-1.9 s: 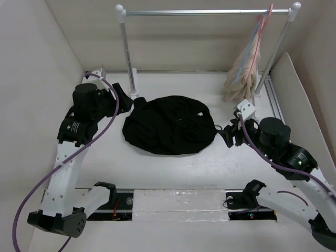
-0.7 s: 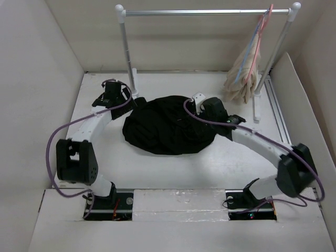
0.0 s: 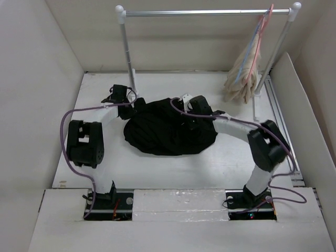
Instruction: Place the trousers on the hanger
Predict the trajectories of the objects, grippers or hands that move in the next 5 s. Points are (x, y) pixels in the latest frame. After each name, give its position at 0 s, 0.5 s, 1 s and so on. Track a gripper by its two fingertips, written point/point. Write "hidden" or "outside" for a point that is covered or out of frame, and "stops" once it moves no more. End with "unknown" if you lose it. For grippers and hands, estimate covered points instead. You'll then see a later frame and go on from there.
black trousers: (170, 127) (155, 116) (167, 148) (171, 157) (171, 157) (171, 157) (171, 141) (169, 140) (169, 140) (169, 137) (169, 140)
robot's left gripper: (132, 116)/(133, 115) (90, 80)/(91, 79) (107, 123)/(124, 113) (90, 136)/(99, 124) (95, 143)/(105, 132) (101, 132)/(101, 131) (86, 92)/(87, 91) (84, 95)/(85, 93) (84, 89)/(85, 87) (80, 82)/(81, 81) (78, 93)/(78, 91)
robot's right gripper: (186, 123)/(186, 123) (229, 106)/(229, 106) (247, 126)/(253, 125) (222, 132)/(222, 132) (222, 134)/(236, 131) (245, 126)/(258, 130) (247, 113)/(247, 113) (253, 116)/(253, 116) (255, 114)/(255, 114) stops

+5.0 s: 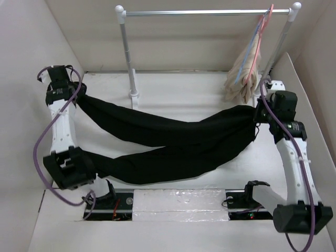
robot's left gripper: (79, 94)/(80, 92) (88, 103)/(98, 93) (87, 130)/(89, 124) (88, 123)/(91, 120) (88, 115)/(89, 112) (84, 109)/(85, 108) (74, 95)/(75, 94) (88, 68)/(89, 67) (70, 115)/(71, 113) (70, 125)/(74, 117) (86, 115)/(91, 105)
robot's right gripper: (255, 111)/(255, 111) (244, 107)/(253, 108) (220, 127)/(220, 127) (216, 130)/(216, 130) (215, 130)/(215, 130) (216, 130)/(216, 130) (215, 130)/(215, 130) (217, 128)/(217, 128) (215, 129)/(215, 129) (226, 124)/(233, 123) (243, 127)/(255, 131)

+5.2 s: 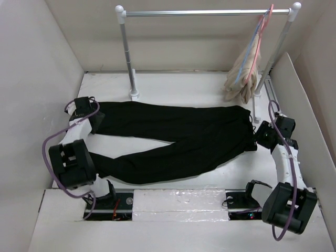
black trousers: (165, 137) (164, 137) (173, 135) (173, 135) (173, 135) (172, 134) (172, 132) (172, 128) stops
robot's left gripper: (96, 127)/(101, 119) (129, 117)/(136, 111) (134, 124)/(143, 119) (84, 132)/(89, 125) (83, 154)/(87, 146) (83, 149)/(85, 146) (63, 106)/(64, 105) (63, 94)/(63, 92) (68, 89)/(68, 87) (65, 91)/(66, 90) (72, 86)/(73, 85)
robot's right gripper: (252, 137)/(258, 140) (250, 143)/(252, 146) (270, 133)/(277, 138) (230, 132)/(230, 132) (204, 151)/(210, 146) (199, 150)/(205, 144) (199, 147)/(205, 141) (203, 138)/(211, 132) (219, 130)/(219, 130) (240, 138)/(249, 141) (256, 147)/(263, 155)

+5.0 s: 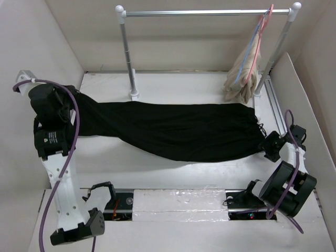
black trousers: (171, 128) (170, 128) (169, 130) (167, 131) (162, 120) (163, 118) stops
robot's left gripper: (71, 87)/(72, 85) (68, 92)/(69, 91) (57, 106)/(58, 104) (65, 109)/(65, 108) (62, 91)/(63, 90) (67, 101)/(77, 90) (74, 117)/(80, 109) (83, 124)/(85, 121) (82, 118)/(84, 115) (83, 118)/(84, 117) (78, 121)/(79, 120)
robot's right gripper: (257, 147)/(264, 154) (260, 150)/(260, 150) (263, 139)/(263, 139) (264, 130)/(264, 130) (264, 109)/(264, 109) (247, 102)/(260, 107) (243, 115)/(243, 115) (226, 138)/(229, 138) stops

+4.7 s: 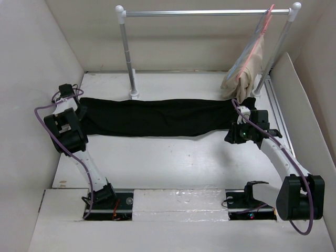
black trousers: (164, 118) (164, 118) (164, 118) (164, 118) (167, 122) (169, 133) (170, 144) (170, 144) (172, 144) (174, 145) (175, 146)
robot's left gripper: (83, 119)/(84, 118) (73, 118)/(74, 117) (73, 137)/(79, 128) (84, 140)/(91, 128) (86, 132)/(87, 131) (77, 136)/(78, 135) (69, 146)/(75, 133) (95, 124)/(102, 115) (99, 128)/(106, 119) (84, 136)/(89, 126) (95, 120)/(102, 107)
robot's right gripper: (224, 139)/(228, 138) (223, 140)/(226, 139) (224, 136)/(234, 134) (235, 124)/(246, 131) (244, 128)/(244, 128) (255, 150)/(255, 150) (253, 146)/(266, 155) (256, 133)/(263, 136) (250, 129)/(264, 134) (261, 135)/(261, 135) (253, 117)/(269, 122)

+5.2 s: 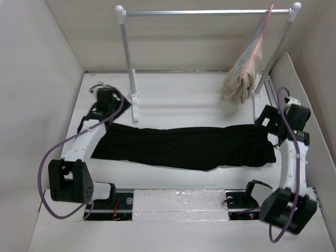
black trousers: (175, 146) (174, 146) (177, 145) (188, 142) (210, 146) (191, 146) (170, 150) (165, 152) (162, 151) (153, 148) (151, 148)
robot's left gripper: (119, 112)/(129, 103) (159, 140)/(172, 139) (157, 148)/(169, 147) (158, 151)/(170, 150) (193, 159)/(206, 161) (140, 106)/(154, 99) (99, 108)/(112, 98) (116, 131)/(129, 124) (140, 144)/(151, 141) (122, 137)/(132, 129) (131, 118)/(142, 112)
robot's right gripper: (257, 122)/(274, 128) (260, 150)/(273, 164) (259, 148)/(267, 160) (288, 132)/(289, 132) (283, 105)/(283, 106) (216, 107)/(217, 107) (131, 143)/(143, 132) (171, 133)/(171, 133) (208, 128)/(210, 127) (205, 137)/(212, 133) (237, 52)/(248, 53)

